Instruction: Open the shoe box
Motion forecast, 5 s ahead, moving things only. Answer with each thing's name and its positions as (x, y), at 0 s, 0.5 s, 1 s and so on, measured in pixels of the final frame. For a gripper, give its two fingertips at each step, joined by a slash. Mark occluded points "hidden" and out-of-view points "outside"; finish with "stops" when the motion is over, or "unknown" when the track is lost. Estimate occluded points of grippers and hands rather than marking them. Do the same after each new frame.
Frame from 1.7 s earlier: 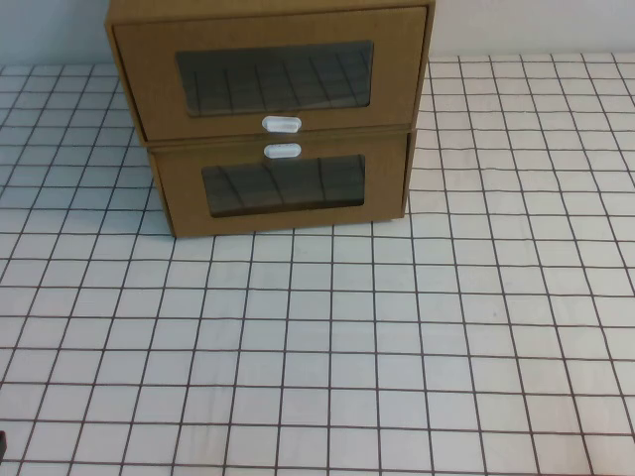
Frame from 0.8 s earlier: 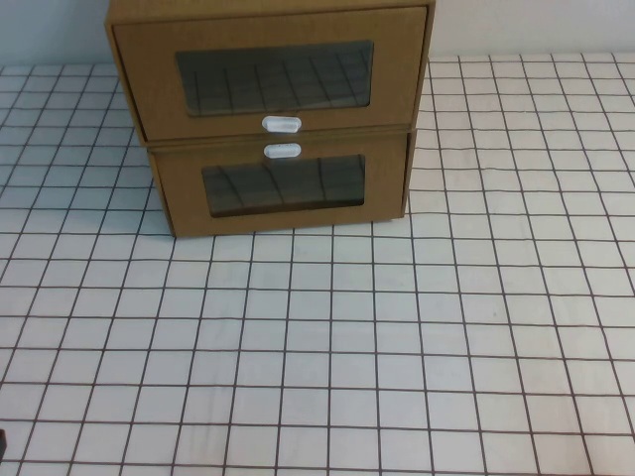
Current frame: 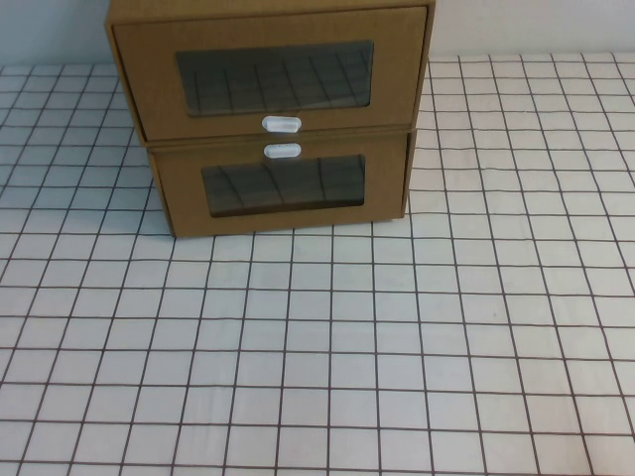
brown cardboard shoe box drawer with window: (275, 73) (275, 73) (275, 73) (275, 73) (275, 73) (275, 73) (275, 74) (276, 78) (278, 86) stops
left gripper: outside outside outside outside outside outside outside (224, 1)/(232, 0) (240, 4)/(246, 2) (243, 11)/(249, 6) (244, 12)/(250, 7)
right gripper: outside outside outside outside outside outside outside (402, 252)/(408, 226) (298, 199)/(311, 164) (268, 178)/(277, 142) (285, 169)/(295, 134)

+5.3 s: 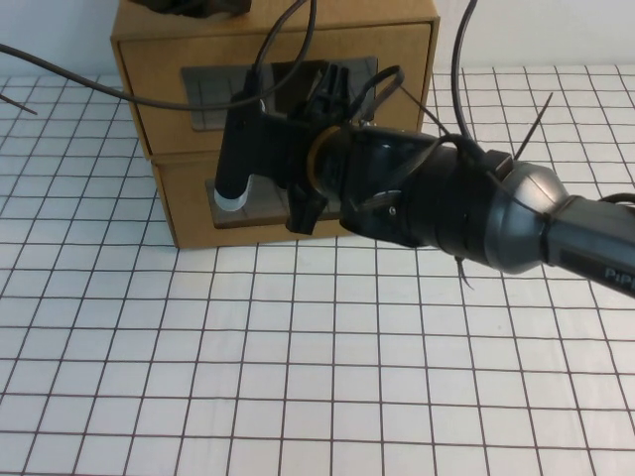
brown cardboard shoe box drawer with window: (279, 88) (279, 88) (279, 88) (279, 87) (279, 86) (279, 85) (278, 84) (282, 111) (286, 138) (289, 161) (287, 162)
right gripper: (281, 151)/(291, 115) (276, 155)/(284, 124) (276, 153)/(284, 123) (275, 152)/(281, 125) (275, 151)/(278, 127) (277, 144)/(279, 126) (281, 139)/(283, 127) (288, 192)/(290, 180) (297, 248)/(300, 236) (327, 287)/(331, 273) (480, 171)/(487, 156)

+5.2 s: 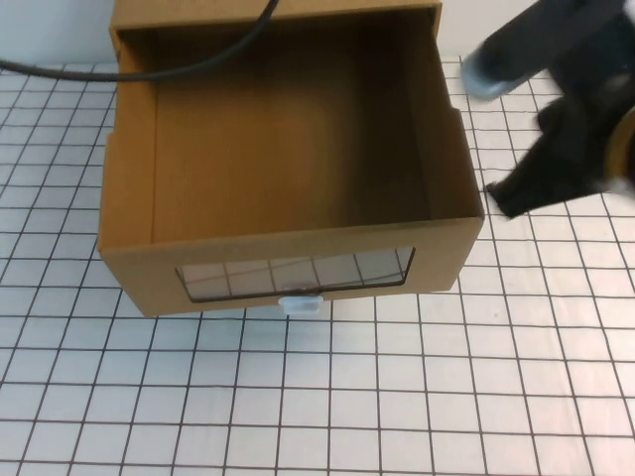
left gripper: outside outside outside (0, 371)/(3, 376) (20, 389)/(28, 394) (40, 408)/(54, 412) (41, 409)/(55, 413) (42, 410)/(57, 415) outside outside outside

